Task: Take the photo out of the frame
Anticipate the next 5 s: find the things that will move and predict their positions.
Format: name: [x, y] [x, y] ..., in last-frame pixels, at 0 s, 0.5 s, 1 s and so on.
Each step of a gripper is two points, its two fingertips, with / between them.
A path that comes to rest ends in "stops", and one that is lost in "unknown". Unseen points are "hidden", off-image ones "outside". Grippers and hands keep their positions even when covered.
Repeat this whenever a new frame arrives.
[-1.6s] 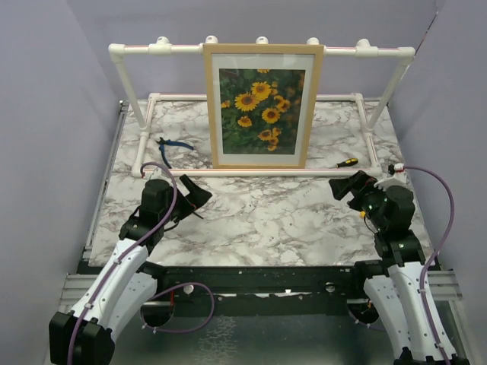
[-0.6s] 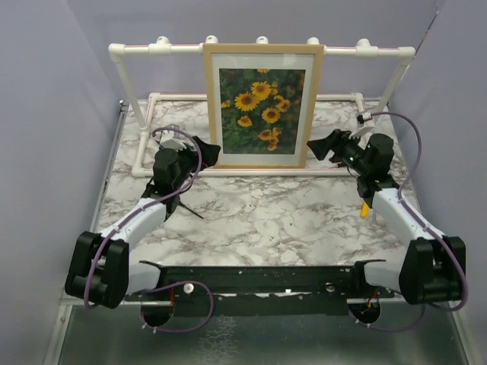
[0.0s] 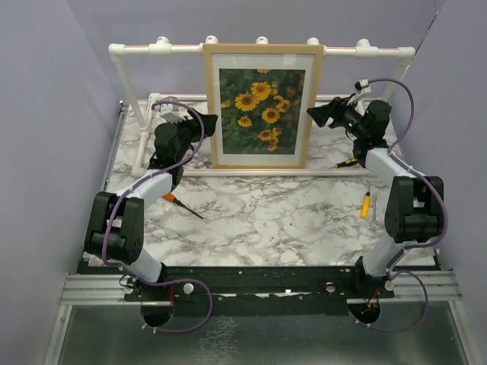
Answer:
wooden picture frame with sunflower photo: [262, 109] [260, 110] [259, 111] [257, 116] [257, 128] [258, 135] [259, 142] [259, 149] [260, 155] [260, 163] [257, 165]
robot's left gripper: [202, 118]/[216, 115] [206, 112]/[220, 110] [207, 108]/[221, 108] [197, 112]/[212, 111] [171, 155]/[186, 138] [190, 178]/[194, 152] [199, 174]/[198, 147] [203, 164]/[200, 136] [209, 168]/[207, 142] [212, 166]/[212, 161] [212, 165]/[212, 162]
robot's right gripper: [307, 110]/[319, 107] [303, 108]/[310, 105] [304, 110]/[307, 108] [305, 115]/[307, 112] [306, 126]/[310, 120] [306, 135]/[310, 127] [307, 141]/[310, 135] [308, 149]/[310, 143] [308, 152]/[311, 145] [306, 173]/[316, 151] [312, 189]/[325, 159]

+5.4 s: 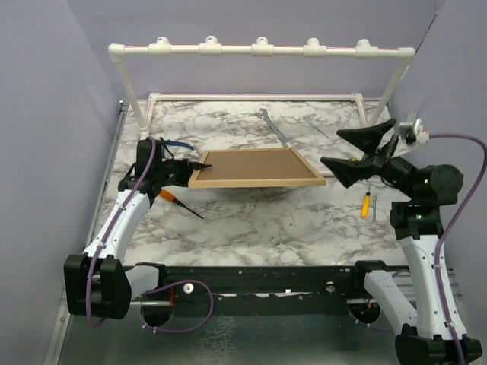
wooden picture frame with sunflower photo: [254, 167] [253, 181] [252, 195] [250, 203] [248, 205] [245, 207] [245, 200] [247, 182] [254, 179] [257, 180] [257, 181]
robot's left gripper: [212, 169]/[211, 166] [210, 190]/[210, 187] [209, 207]/[210, 204] [208, 211]/[209, 208] [207, 211]/[208, 209] [203, 224]/[210, 214] [201, 222]/[207, 215] [202, 200]/[207, 195] [214, 192]/[220, 188] [201, 198]/[213, 192] [168, 182]/[190, 167]
robot's right gripper: [323, 155]/[337, 131] [316, 150]/[328, 166] [311, 177]/[320, 196] [301, 189]/[307, 204] [295, 193]/[300, 203] [292, 197]/[296, 206] [291, 198]/[293, 201] [295, 176]/[297, 177] [301, 177]/[303, 178] [300, 177]/[311, 180] [317, 162]/[339, 167]

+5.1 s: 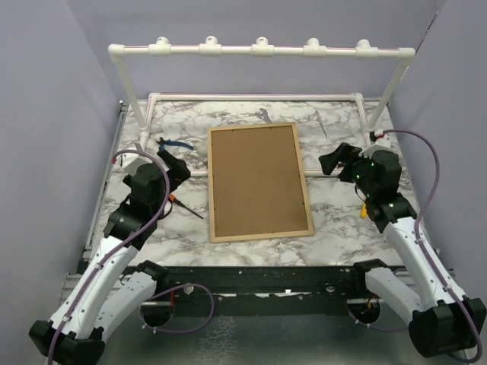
yellow-handled screwdriver: [366, 203] [366, 203] [366, 203] [366, 203] [366, 203] [366, 203] [366, 203] [357, 198] [333, 183] [297, 193] [274, 201]
robot's left gripper: [161, 178]/[183, 162] [169, 178]/[194, 167] [190, 188]/[214, 180] [198, 190]/[221, 183] [200, 191]/[222, 186] [200, 192]/[222, 186] [200, 192]/[222, 186] [200, 192]/[222, 186] [211, 193]/[231, 187] [248, 179]/[260, 178] [261, 185]/[268, 184]
robot's right gripper: [321, 157]/[344, 162] [344, 157]/[369, 171] [363, 174]/[379, 188] [358, 186]/[377, 200] [353, 191]/[371, 205] [363, 167]/[382, 181] [358, 193]/[374, 207] [357, 199]/[359, 200] [324, 177]/[326, 178] [280, 198]/[280, 197] [272, 206]/[272, 205]

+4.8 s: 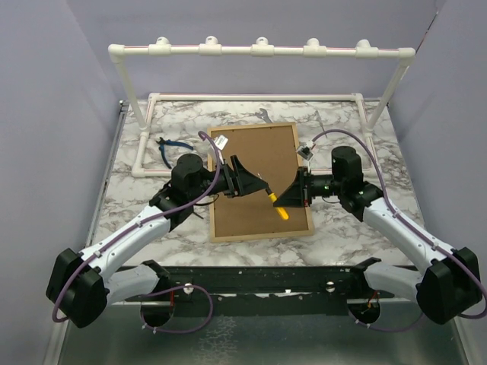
yellow-handled screwdriver: [275, 199] [273, 204] [273, 206] [273, 206] [273, 204] [272, 192] [269, 187] [266, 181] stops
robot's left gripper: [259, 185]/[268, 184] [257, 189]/[267, 184] [255, 189]/[261, 183] [258, 187]/[259, 186] [257, 186]/[257, 186] [251, 166]/[251, 166] [246, 161]/[246, 161] stops
robot's right gripper: [274, 203]/[275, 202] [271, 207]/[272, 205] [273, 207]/[274, 205] [271, 211]/[273, 209] [267, 215]/[284, 196] [265, 191]/[277, 190] [264, 178]/[263, 182] [271, 179]/[269, 182] stops

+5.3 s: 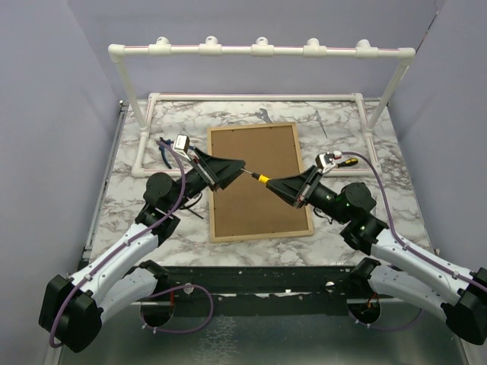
yellow-handled screwdriver: [265, 179] [258, 192] [251, 204] [245, 210] [240, 208] [238, 206] stops
robot's left gripper: [244, 166]/[244, 161] [212, 184]/[229, 174] [204, 196]/[223, 187] [204, 200]/[216, 195] [203, 207]/[208, 205] [204, 210]/[207, 209] [209, 209]/[210, 209] [210, 209]/[211, 209] stops
robot's right gripper: [267, 182]/[267, 183] [267, 191]/[268, 191] [257, 207]/[259, 206] [248, 213]/[249, 213] [243, 208]/[245, 208] [241, 205]/[242, 205] stops

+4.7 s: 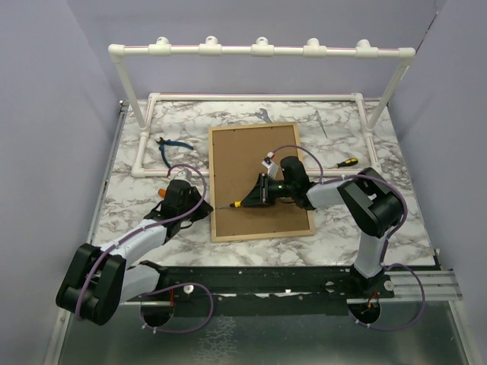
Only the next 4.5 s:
wooden picture frame with sunflower photo: [258, 180] [259, 180] [259, 180] [259, 179] [261, 178] [264, 178] [267, 179] [267, 182] stops
yellow-handled screwdriver: [238, 204] [239, 204] [239, 203] [238, 202] [234, 198] [235, 198] hidden hidden [260, 196] [257, 187]
robot's left gripper: [212, 208]/[213, 208] [213, 208]/[213, 207] [214, 207]/[214, 207] [215, 206]/[215, 206] [216, 203]/[216, 203] [221, 205]/[221, 205] [225, 209]/[225, 209] [226, 212]/[226, 212] [225, 217]/[225, 217] [215, 200]/[218, 199]
robot's right gripper: [243, 204]/[244, 205] [243, 204]/[244, 205] [242, 204]/[244, 204] [241, 203]/[242, 204] [235, 198]/[237, 198] [235, 200]/[238, 200] [232, 205]/[235, 205] [232, 208]/[235, 207] [259, 199]/[262, 199] [261, 188]/[262, 188]

